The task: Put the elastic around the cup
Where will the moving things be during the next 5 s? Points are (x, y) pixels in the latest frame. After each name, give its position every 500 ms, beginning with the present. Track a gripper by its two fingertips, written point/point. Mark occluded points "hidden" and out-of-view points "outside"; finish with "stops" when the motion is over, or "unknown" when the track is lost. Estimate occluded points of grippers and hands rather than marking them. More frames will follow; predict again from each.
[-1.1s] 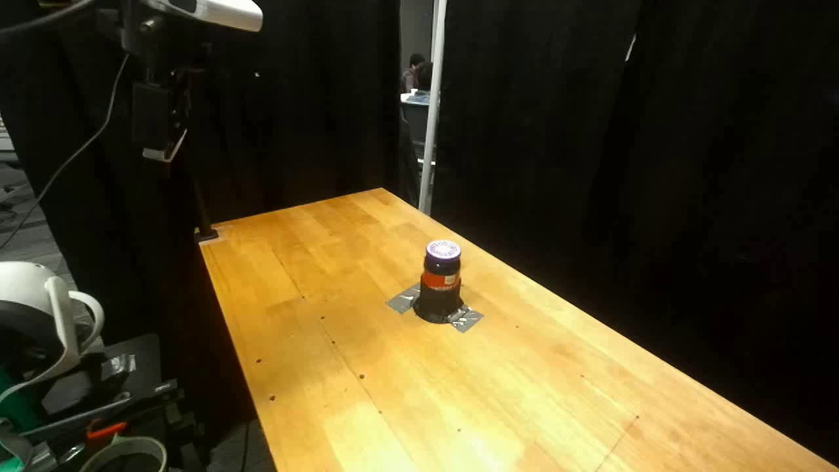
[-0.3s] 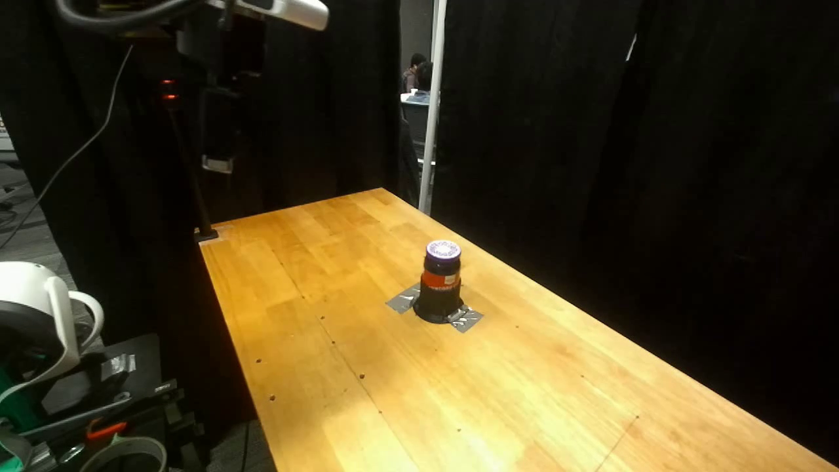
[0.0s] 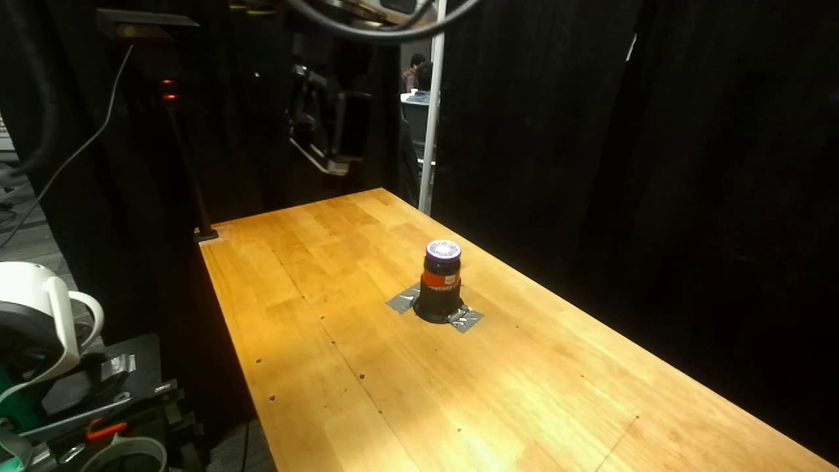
elastic band: (316, 155) (421, 168) (446, 202) (442, 229) (445, 244) (450, 254) (447, 260) hidden hidden hidden hidden
gripper: (333, 192)/(303, 163) (444, 197)/(397, 175) (466, 224)/(423, 204) (462, 244)/(422, 225) (466, 259)/(428, 241) (471, 267)/(434, 249) (461, 280)/(425, 259) (450, 300)/(414, 276) (456, 310)/(429, 293) (451, 301)/(446, 299) (449, 297)/(447, 296)

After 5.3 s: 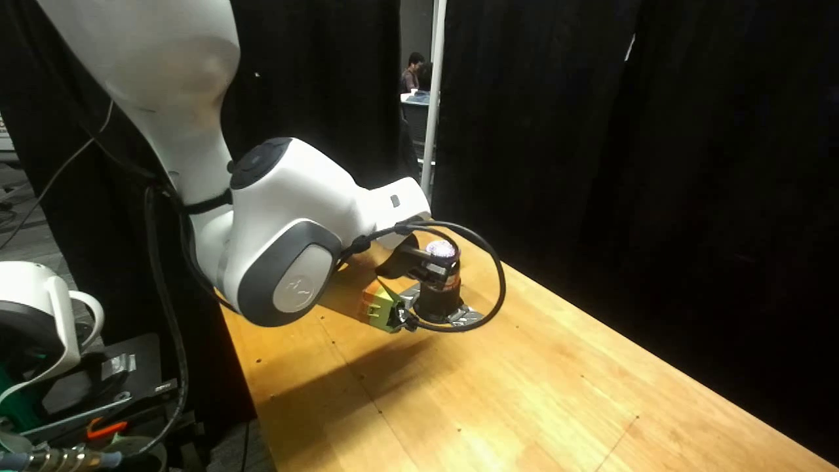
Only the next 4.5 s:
elastic band: (431, 266) (431, 258) (433, 258) (433, 258) (433, 258) (425, 273) (424, 259) (424, 240) (421, 247) (427, 274)
gripper: (439, 284)/(438, 283) (429, 262)/(428, 262) (428, 260)/(428, 260) (430, 263)/(430, 263) (435, 256)/(434, 256) (413, 285)/(413, 285) (418, 267)/(417, 267) (443, 232)/(443, 232) (442, 262)/(428, 259) (467, 289)/(428, 270)

